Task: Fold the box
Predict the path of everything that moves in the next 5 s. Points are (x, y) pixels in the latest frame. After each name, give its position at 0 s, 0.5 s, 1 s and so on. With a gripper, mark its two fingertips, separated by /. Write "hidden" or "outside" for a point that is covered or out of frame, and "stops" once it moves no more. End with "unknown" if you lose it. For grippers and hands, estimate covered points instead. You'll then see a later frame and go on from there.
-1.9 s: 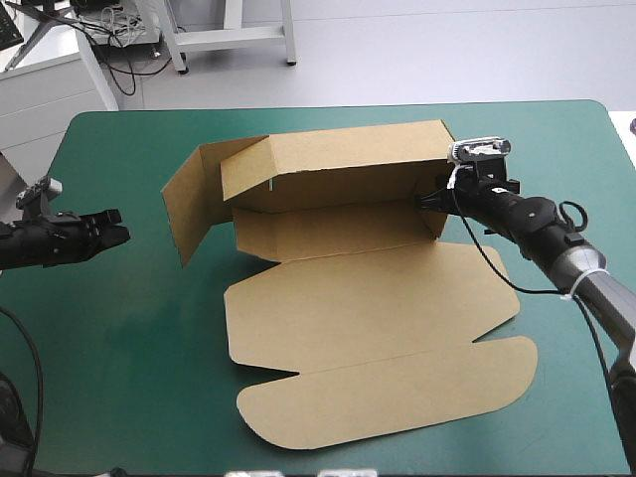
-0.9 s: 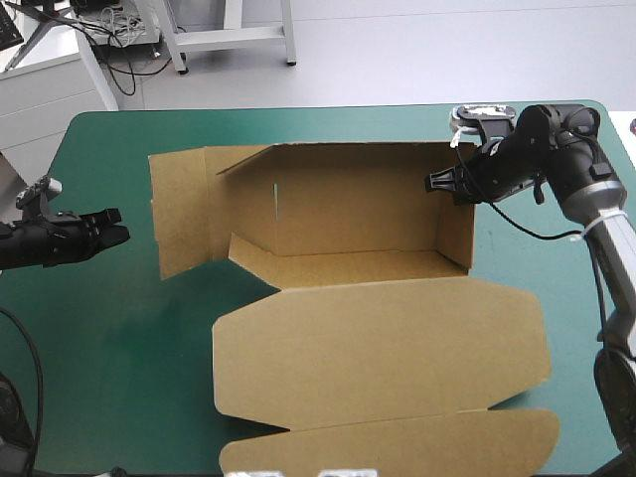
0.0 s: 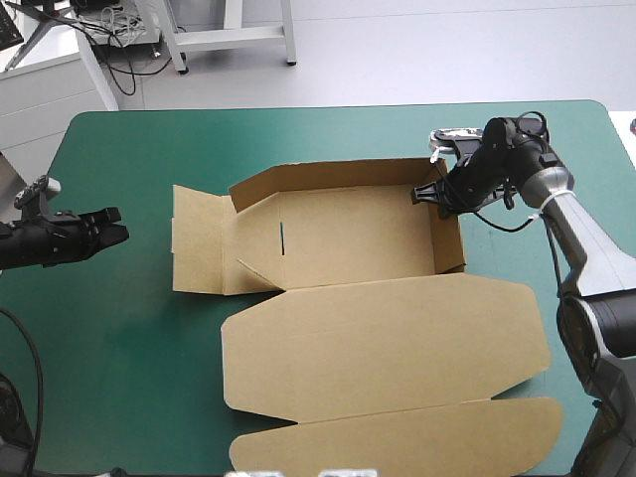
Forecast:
brown cardboard box: (371, 320) (368, 318) (366, 318) (366, 318) (369, 318) (379, 318) (369, 287) (358, 274) (347, 276) (334, 276) (346, 269)
left gripper: (120, 216)/(128, 235) (119, 213)/(126, 233) (118, 213)/(126, 233) (118, 213)/(125, 233) (116, 214)/(121, 234) (117, 216)/(121, 235) (120, 215)/(127, 235) (121, 219)/(129, 238) (121, 228)/(128, 246) (143, 222)/(147, 235) (180, 212)/(182, 221)
right gripper: (440, 216)/(448, 216) (436, 208)/(450, 208) (439, 195)/(455, 194) (436, 218)/(455, 216) (437, 227)/(461, 227) (450, 222)/(459, 221) (470, 185)/(478, 185) (475, 168)/(484, 168) (467, 169)/(476, 169) (454, 170)/(463, 169) (452, 167)/(460, 166)

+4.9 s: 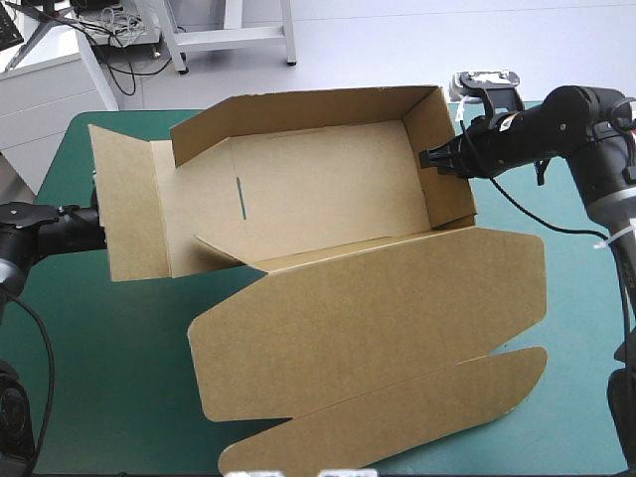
brown cardboard box: (335, 268) (373, 269) (390, 273) (395, 271) (384, 278) (366, 277) (362, 275) (359, 273) (348, 284) (347, 306) (354, 315)
left gripper: (164, 213)/(166, 223) (218, 210)/(219, 216) (249, 199)/(249, 204) (258, 177)/(259, 183) (272, 184)/(272, 191) (273, 189)/(273, 196) (264, 191)/(265, 199) (255, 193)/(256, 200) (251, 197)/(256, 203) (254, 208)/(263, 211) (260, 222)/(270, 225)
right gripper: (448, 167)/(457, 166) (459, 167)/(468, 166) (462, 167)/(471, 166) (466, 167)/(475, 166) (452, 169)/(461, 168) (430, 170)/(439, 169) (426, 169)/(435, 168) (427, 171)/(436, 170) (423, 183)/(432, 182) (421, 207)/(430, 206) (425, 221)/(434, 220)

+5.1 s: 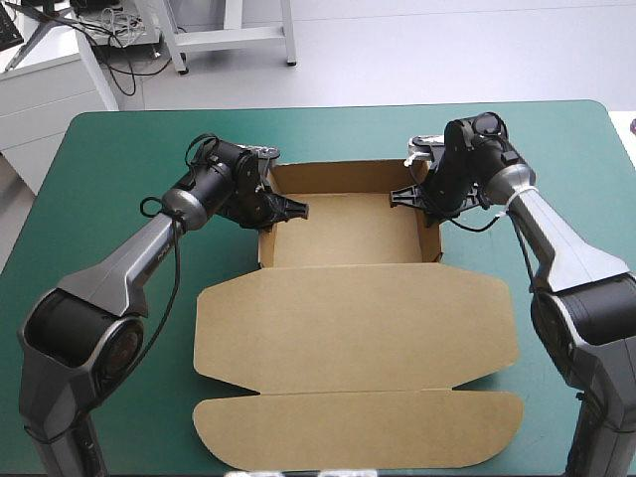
brown cardboard box: (356, 317) (362, 312) (362, 312) (362, 312) (362, 312) (362, 312) (378, 278) (483, 233) (544, 236) (557, 248) (558, 246)
left gripper: (261, 226)/(271, 228) (264, 228)/(280, 230) (253, 184)/(271, 190) (225, 174)/(247, 187) (176, 270)/(191, 298) (152, 333)/(161, 370) (147, 343)/(156, 382) (147, 342)/(157, 380) (147, 342)/(157, 381) (147, 341)/(158, 380) (149, 336)/(161, 375)
right gripper: (426, 225)/(435, 224) (418, 225)/(455, 223) (418, 187)/(460, 185) (424, 180)/(468, 176) (415, 203)/(456, 199) (413, 218)/(436, 215) (428, 186)/(440, 184) (556, 159)/(565, 159) (629, 172)/(634, 176) (634, 179)/(634, 186) outside

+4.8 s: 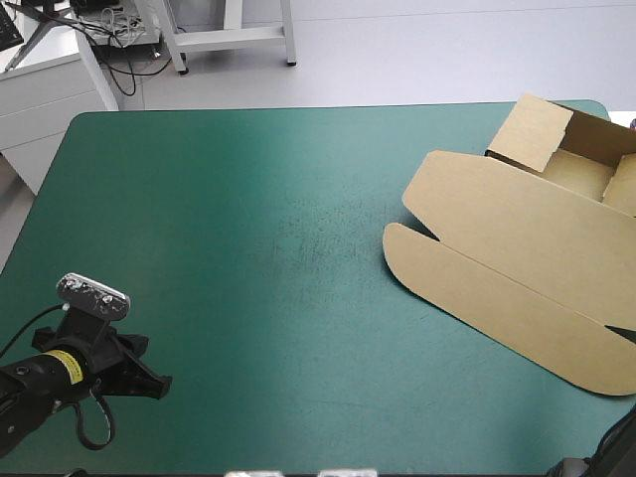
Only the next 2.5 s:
left gripper: (148, 339)/(159, 378) (151, 331)/(164, 370) (151, 321)/(165, 367) (144, 327)/(156, 390) (136, 347)/(148, 422) (132, 356)/(147, 433)
right gripper: outside outside (547, 198)/(582, 192) (497, 286)/(515, 242) (500, 379)/(523, 307) (502, 435)/(530, 351)

